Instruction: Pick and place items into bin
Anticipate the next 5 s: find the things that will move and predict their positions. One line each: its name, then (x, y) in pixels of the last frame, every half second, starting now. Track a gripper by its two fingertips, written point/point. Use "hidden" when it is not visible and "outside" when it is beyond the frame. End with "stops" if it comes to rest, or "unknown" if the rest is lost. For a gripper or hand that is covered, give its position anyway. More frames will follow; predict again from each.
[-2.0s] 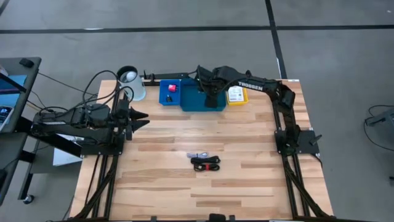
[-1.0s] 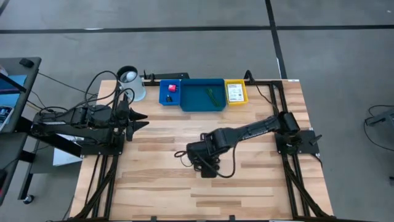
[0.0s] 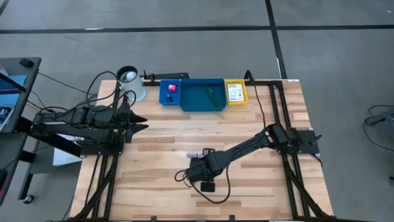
black cable with red tie: hidden hidden hidden (211, 175) (212, 172) hidden hidden (204, 100) (203, 101) hidden hidden
robot's left gripper: (147, 120)/(148, 125) (147, 120)/(148, 125) (147, 120)/(148, 125) (147, 120)/(148, 125) (146, 120)/(147, 126) (146, 118)/(148, 123) (144, 111)/(147, 115) (143, 108)/(146, 113) (143, 108)/(146, 113) (143, 111)/(146, 115) (143, 115)/(146, 120)
robot's right gripper: (206, 175)/(206, 168) (205, 175)/(204, 168) (206, 175)/(206, 169) (207, 178)/(207, 178) (207, 174)/(207, 174) (201, 126)/(201, 126) (200, 90)/(200, 90) (201, 95)/(201, 92) (208, 112)/(209, 108) (204, 142)/(204, 137) (202, 160)/(202, 155)

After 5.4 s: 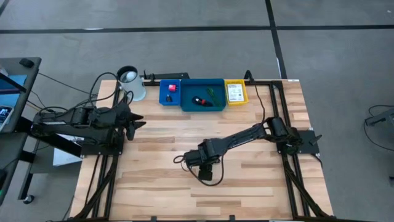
robot's left gripper: (143, 117)/(145, 122) (143, 117)/(145, 122) (142, 117)/(145, 122) (143, 118)/(145, 122) (143, 118)/(145, 122) (142, 115)/(145, 120) (134, 116)/(135, 121) (140, 113)/(140, 117) (145, 118)/(145, 123) (150, 122)/(150, 128) (152, 128)/(152, 133)
robot's right gripper: (204, 165)/(205, 160) (204, 168)/(205, 161) (205, 169)/(205, 166) (201, 147)/(201, 145) (208, 101)/(209, 99) (211, 94)/(211, 92) (207, 97)/(208, 96) (208, 95)/(208, 93) (207, 95)/(207, 93) (207, 94)/(207, 92) (205, 103)/(206, 97)

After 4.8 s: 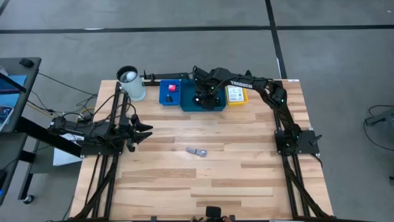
white bundled cable: (197, 152) (197, 152) (197, 152) (197, 152) (197, 152) (195, 141) (193, 127) (203, 88) (197, 94) hidden hidden
robot's left gripper: (153, 127)/(152, 132) (153, 132)/(152, 138) (153, 137)/(151, 143) stops
robot's right gripper: (206, 101)/(207, 96) (204, 110)/(204, 103) (197, 138)/(198, 130) (194, 154)/(196, 146) (196, 159)/(197, 151) (196, 156)/(197, 153) (188, 126)/(188, 125) (200, 91)/(201, 90) (197, 86)/(198, 80) (188, 95)/(192, 88) (187, 71)/(188, 60)

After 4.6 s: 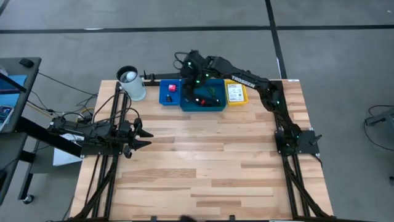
robot's right gripper: (181, 94)/(184, 87) (194, 69)/(195, 58) (227, 71)/(228, 59) (236, 109)/(236, 99) (252, 115)/(251, 106) (254, 117)/(254, 108) (245, 121)/(247, 113) stops

